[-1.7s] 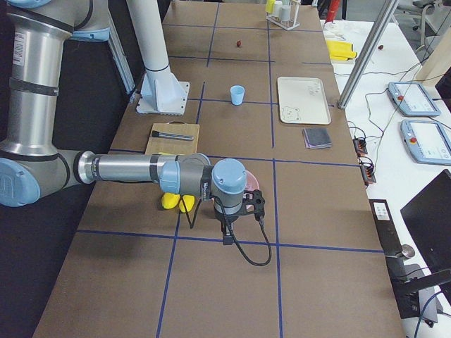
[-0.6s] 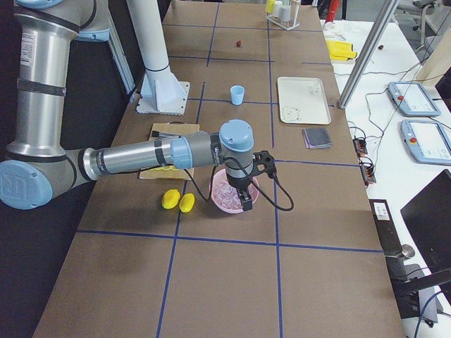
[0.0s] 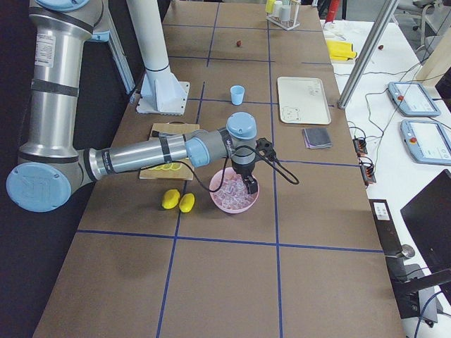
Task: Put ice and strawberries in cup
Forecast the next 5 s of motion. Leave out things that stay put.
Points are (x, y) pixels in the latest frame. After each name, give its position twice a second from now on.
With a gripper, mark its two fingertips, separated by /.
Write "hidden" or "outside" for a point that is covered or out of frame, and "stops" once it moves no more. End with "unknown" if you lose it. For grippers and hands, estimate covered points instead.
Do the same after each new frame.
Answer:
clear ice cube: (241, 187) (241, 187) (241, 187) (241, 187) (241, 187) (241, 187) (241, 187) (243, 184) (243, 157) (244, 129) (244, 102)
robot's right gripper: (239, 174)/(250, 192) (237, 174)/(247, 190) (240, 172)/(248, 188) (239, 174)/(246, 188) (237, 178)/(243, 191) (236, 180)/(241, 191) (235, 180)/(238, 187) (238, 179)/(240, 183) (248, 161)/(250, 166) (253, 128)/(254, 132) (243, 99)/(244, 102)

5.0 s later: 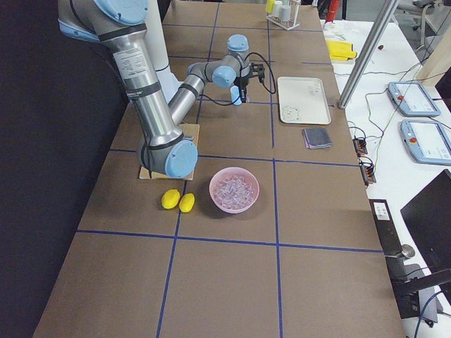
clear ice cube: (244, 101) (239, 95) (234, 89) hidden hidden hidden hidden hidden hidden hidden hidden
robot's right gripper: (243, 99)/(243, 102) (237, 84)/(237, 87) (233, 86)/(233, 89) (233, 85)/(233, 91) (239, 84)/(240, 96) (246, 107)/(250, 120) (247, 143)/(252, 160) (241, 171)/(246, 189) (240, 183)/(243, 200) (239, 187)/(241, 202) (236, 189)/(238, 204)

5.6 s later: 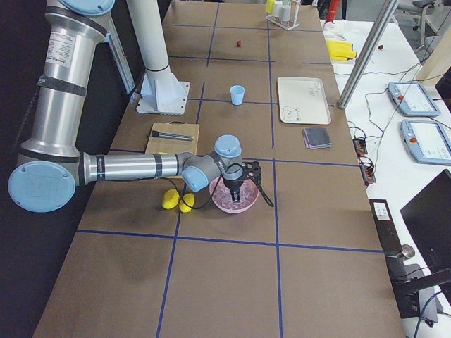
clear ice cube: (236, 201) (243, 173) (250, 146) (250, 124) (242, 107) (235, 91) hidden hidden hidden hidden hidden
robot's right gripper: (236, 194)/(237, 202) (239, 187)/(240, 194) (250, 152)/(251, 158) (247, 106)/(248, 111) (238, 82)/(238, 87) (233, 83)/(233, 87) (233, 81)/(232, 89) (236, 80)/(235, 91) (237, 99)/(240, 111) (237, 133)/(242, 148) (232, 155)/(236, 172)

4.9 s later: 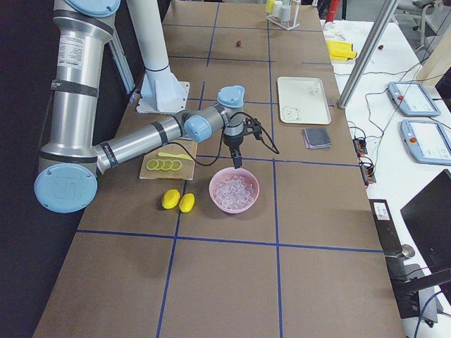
clear ice cube: (230, 194) (230, 194) (230, 194) (230, 194) (230, 194) (230, 194) (230, 193) (229, 190) (230, 181) (234, 150) (238, 119)
robot's right gripper: (232, 151)/(237, 168) (234, 164)/(237, 181) (233, 174)/(235, 191) (230, 179)/(231, 194) (230, 181)/(231, 195) (229, 182)/(231, 195) (228, 182)/(229, 194) (227, 184)/(229, 193) (229, 181)/(230, 186) (242, 154)/(243, 159) (245, 113)/(246, 117)

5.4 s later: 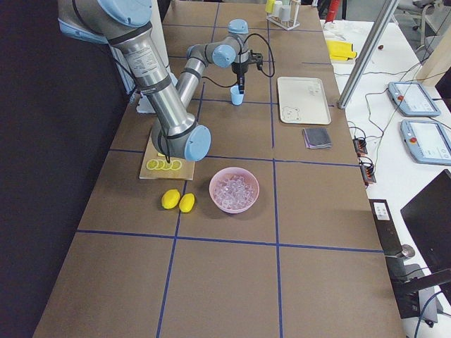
clear ice cube: (242, 92) (239, 90) (236, 87) (234, 86) hidden hidden hidden hidden hidden hidden hidden
robot's left gripper: outside outside outside outside outside outside outside outside (258, 5)/(253, 10) (252, 18)/(248, 24) (245, 29)/(243, 35)
robot's right gripper: (241, 90)/(241, 94) (235, 82)/(235, 85) (235, 83)/(235, 86) (233, 80)/(233, 88) (239, 77)/(239, 87) (257, 93)/(260, 106) (266, 133)/(275, 149) (247, 195)/(256, 218) (229, 221)/(235, 248) (226, 223)/(231, 249) (225, 223)/(231, 250)

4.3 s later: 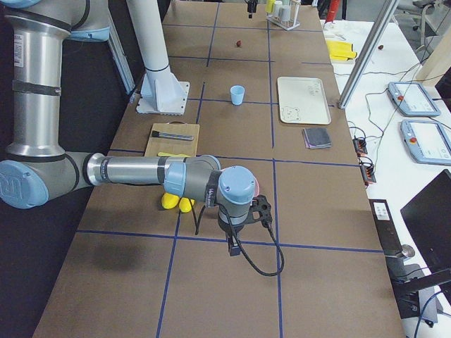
red strawberry: (239, 44) (239, 44) (239, 44) (239, 44) (239, 44) (239, 43) (239, 42) (240, 41) (242, 43) (232, 62) (234, 78)
robot's left gripper: (254, 15)/(250, 20) (248, 24)/(245, 30) (243, 34)/(240, 40) (240, 38)/(238, 45) (240, 40)/(237, 47) (239, 44)/(238, 47) (239, 43)/(238, 45) (241, 40)/(240, 43) (242, 43)/(242, 45) (231, 62)/(231, 65) (234, 79)/(235, 82)

